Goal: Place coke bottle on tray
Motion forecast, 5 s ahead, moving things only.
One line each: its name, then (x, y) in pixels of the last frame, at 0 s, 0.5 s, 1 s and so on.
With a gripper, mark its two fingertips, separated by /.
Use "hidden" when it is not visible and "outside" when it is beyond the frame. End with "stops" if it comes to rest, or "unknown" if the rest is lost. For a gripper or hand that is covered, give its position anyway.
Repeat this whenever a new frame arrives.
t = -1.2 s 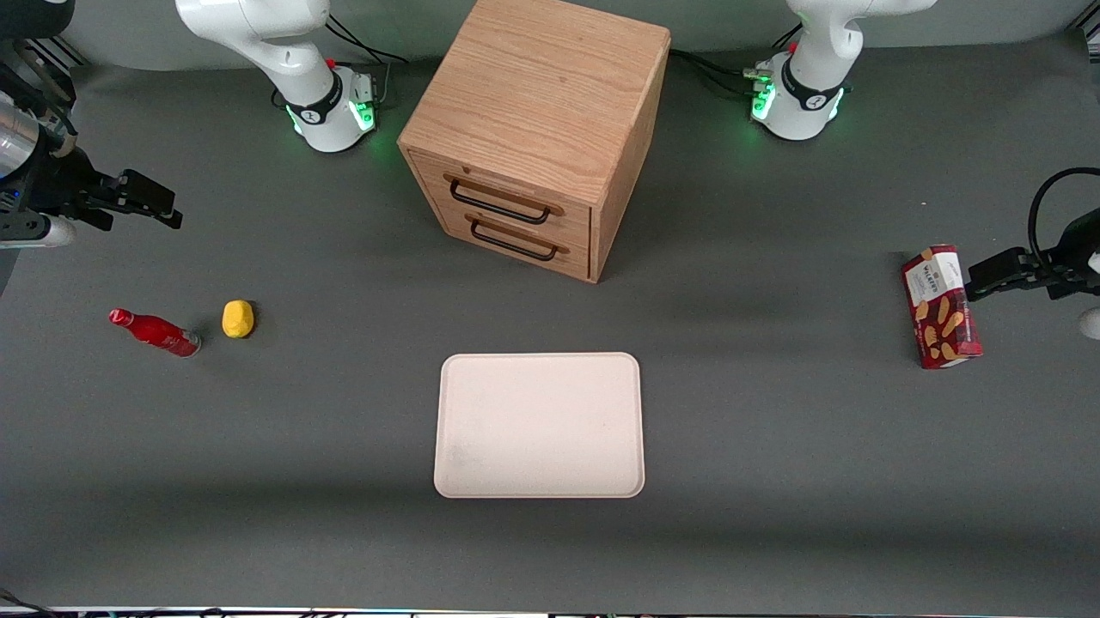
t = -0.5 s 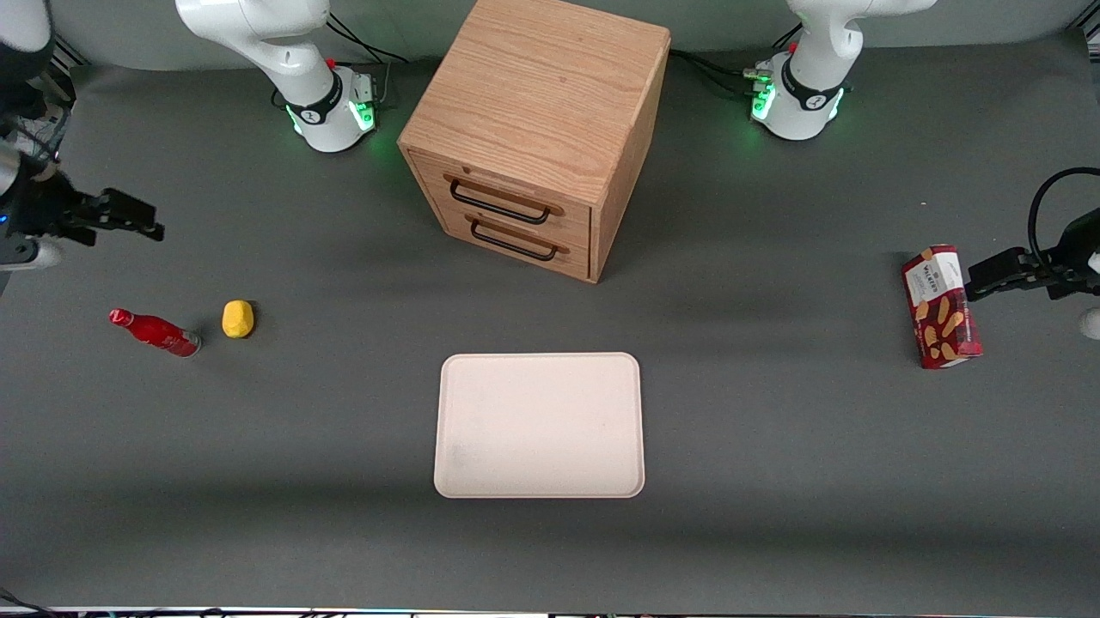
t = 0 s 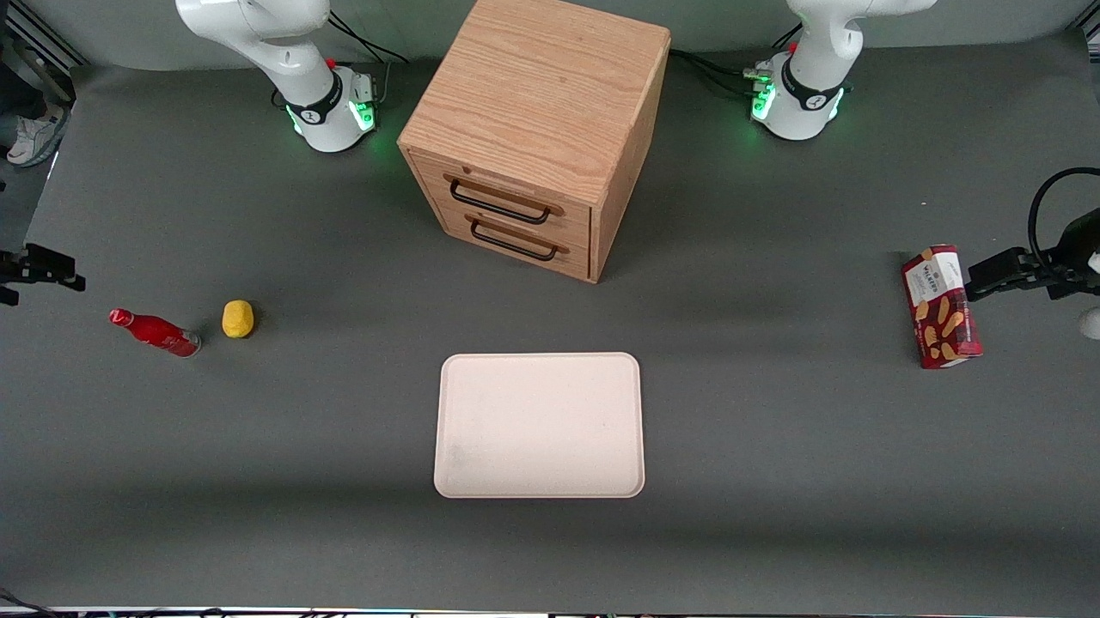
red coke bottle: (158, 333) (158, 333) (158, 333) (158, 333) (158, 333) (158, 333) (157, 336) (137, 335) (133, 323) (178, 312) (284, 323)
left gripper: (84, 287)/(76, 268) (121, 307)/(117, 288) (148, 314)/(143, 295) (145, 316)/(142, 298) (143, 318)/(141, 300) (141, 320)/(140, 302) (140, 321)/(138, 304) (113, 321)/(110, 304) (108, 308)/(102, 289) (158, 290)/(152, 270) (273, 301)/(271, 280)

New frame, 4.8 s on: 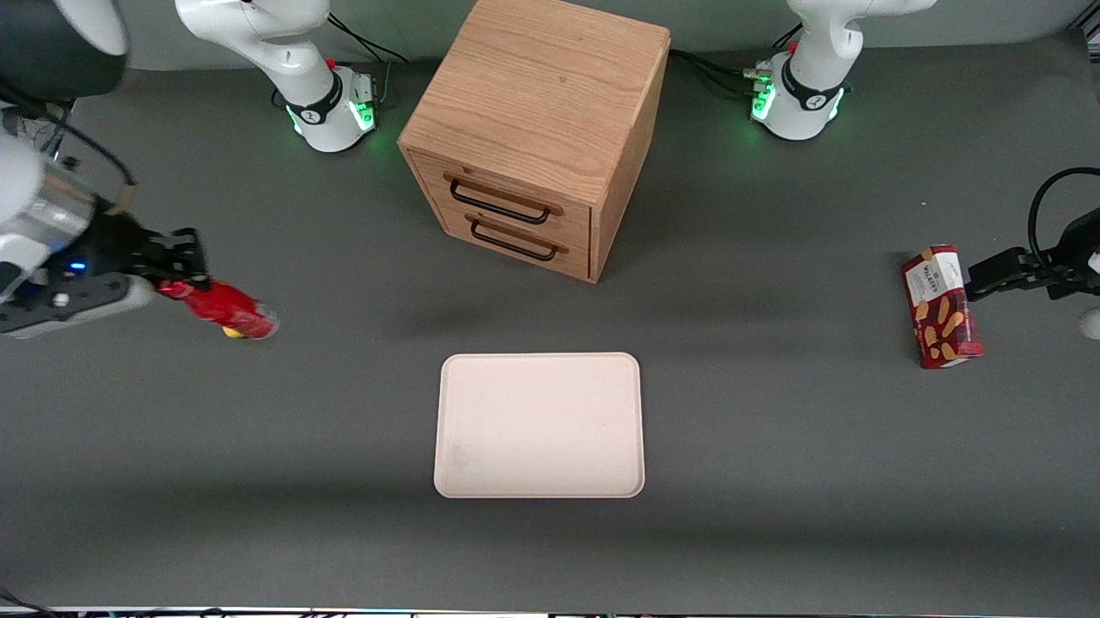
red coke bottle: (223, 307) (344, 338) (412, 378) (437, 419) (448, 429) (459, 438) stops
left gripper: (206, 282)/(201, 259) (339, 321)/(341, 301) (417, 359)/(422, 342) (442, 402)/(449, 385) (453, 414)/(460, 396) (465, 426)/(471, 407) (466, 430)/(474, 407) (424, 403)/(432, 382) (333, 335)/(337, 317) (240, 259)/(239, 237) (192, 220)/(189, 197)

